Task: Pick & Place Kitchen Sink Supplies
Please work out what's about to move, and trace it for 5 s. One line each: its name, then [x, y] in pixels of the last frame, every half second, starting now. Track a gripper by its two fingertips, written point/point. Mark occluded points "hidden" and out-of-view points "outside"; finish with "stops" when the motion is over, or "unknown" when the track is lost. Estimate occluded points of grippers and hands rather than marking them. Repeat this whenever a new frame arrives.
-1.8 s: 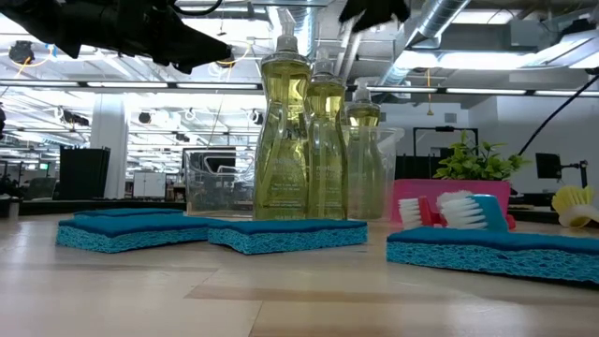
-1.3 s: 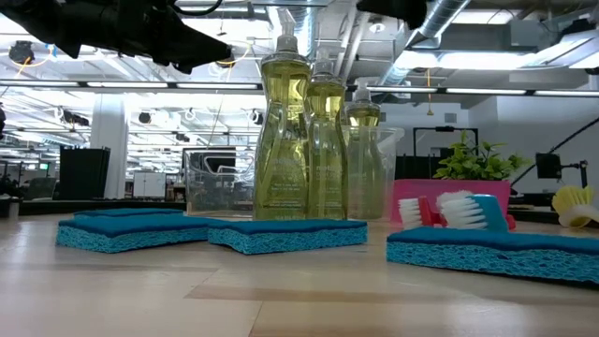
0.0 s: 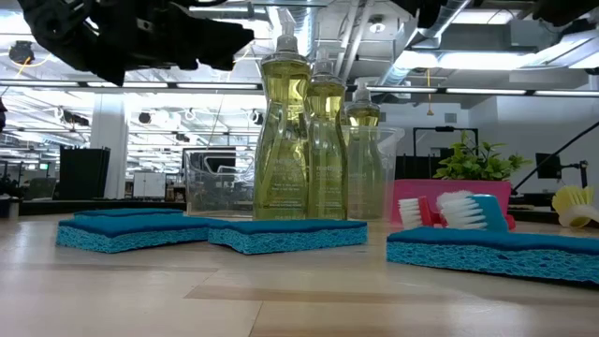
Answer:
left gripper: [254, 35]/[233, 67] [263, 33]/[228, 72] [271, 34]/[233, 78] [284, 33]/[248, 92] [287, 23]/[253, 88] [311, 35]/[268, 97] [311, 36]/[301, 63] [312, 36]/[314, 50] stops
right gripper: [423, 27]/[414, 16] [422, 29]/[413, 18] [422, 29]/[413, 18] [422, 29]/[413, 18] [422, 29]/[413, 18] [422, 29]/[413, 18] [422, 29]/[413, 18] [422, 29]/[413, 18] [388, 10]/[383, 8] [368, 12]/[368, 23] [367, 20]/[368, 36]

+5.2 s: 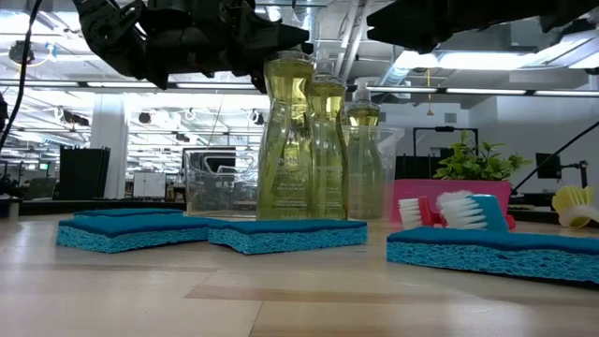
yellow dish soap bottle: [286, 133] [259, 58] [239, 27] [246, 44] [279, 40] [300, 57] [305, 83] [310, 88] [331, 138] [342, 173] [340, 175]
left gripper: [310, 35]/[313, 49] [256, 6]/[260, 8] [225, 0]/[229, 0] [248, 0]/[251, 0] [284, 0]/[285, 0] [305, 0]/[305, 6] [321, 15]/[314, 22] [327, 22]/[319, 28] [324, 24]/[291, 48] [323, 30]/[275, 63] [315, 27]/[267, 60]

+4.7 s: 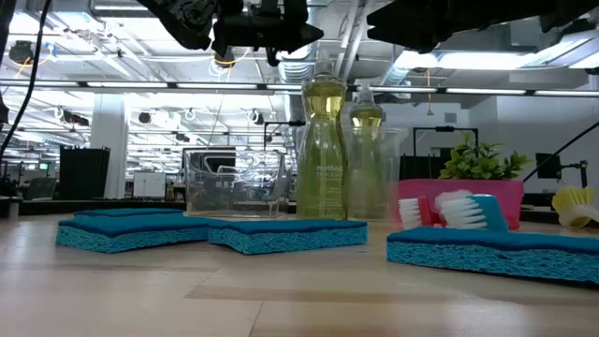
yellow dish soap bottle: [323, 146] [323, 146] [323, 146] [323, 146] [323, 146] [323, 146] [325, 146] [328, 146] [333, 146] [338, 146] [327, 114]
left gripper: [324, 34]/[275, 65] [309, 23]/[261, 57] [298, 25]/[252, 60] [297, 48]/[254, 79] [311, 68]/[265, 97] [316, 59]/[266, 92] [323, 56]/[271, 93] [333, 54]/[287, 89] [341, 54]/[314, 74] [347, 54]/[335, 62] [328, 38]/[318, 44]

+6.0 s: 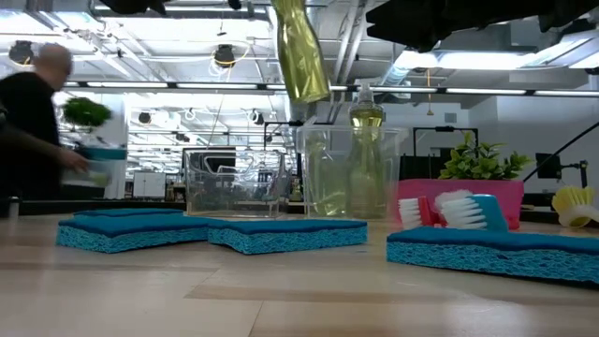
yellow dish soap bottle: [297, 36] [308, 79] [319, 123] [324, 141] [324, 143] [325, 144] [325, 145] [325, 145] [325, 145] [324, 159] [324, 164]
left gripper: [281, 0]/[275, 0] [298, 21]/[290, 25] [315, 43]/[305, 49] [313, 44]/[304, 53] [299, 32]/[292, 42] [284, 20]/[280, 31] [253, 36]/[253, 50] [207, 104]/[175, 117] [137, 176]/[110, 180] [124, 207]/[97, 209] [127, 212]/[105, 216]

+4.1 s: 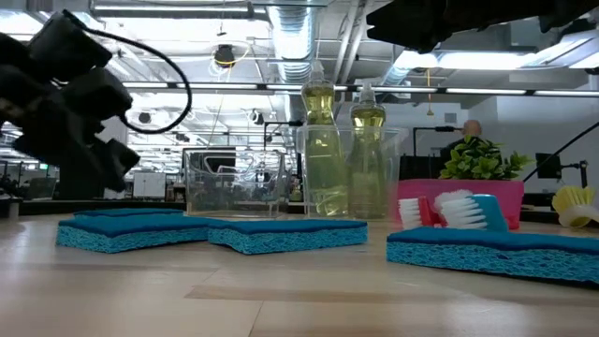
yellow dish soap bottle: [325, 145] [324, 163] stops
blue sponge: [128, 219] [132, 219] [135, 217] [146, 209] [161, 171] [176, 122] [191, 74] [208, 72] [222, 80] [228, 126] [227, 209]
left gripper: [122, 190]/[98, 192] [124, 211]/[96, 213] [128, 212]/[107, 217] [133, 202]/[115, 207] [140, 164]/[119, 170] [152, 112]/[131, 131] [174, 57]/[157, 96] [202, 58]/[186, 83] [226, 71]/[212, 82] [233, 96]/[212, 108] [232, 87]/[182, 117]

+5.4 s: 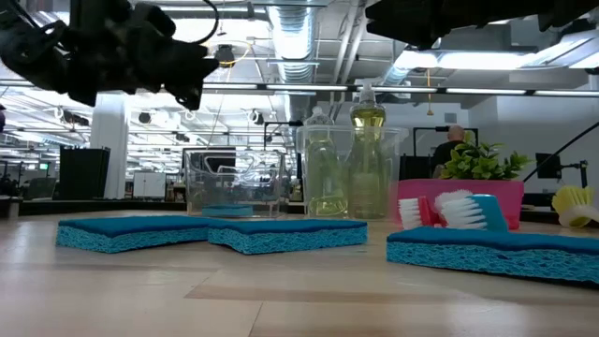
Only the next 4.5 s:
blue sponge: [137, 233] [137, 233] [137, 233] [137, 233] [137, 233] [152, 228] [192, 214] [232, 200] [250, 181] [260, 164]
left gripper: [218, 64]/[195, 109] [186, 47]/[181, 100] [148, 75]/[172, 107] [102, 135]/[152, 143] [69, 211]/[130, 203] [95, 225]/[143, 215] [155, 210]/[177, 205] [215, 195]/[210, 196] [238, 175]/[226, 179] [246, 155]/[234, 163]
right gripper: [365, 11]/[366, 27] [365, 11]/[366, 29] [362, 15]/[363, 37] [358, 11]/[358, 37] [359, 1]/[354, 21] [365, 0]/[356, 5] [364, 0]/[357, 3] [362, 0]/[357, 0] [358, 0]/[354, 4] [354, 0]/[351, 11]

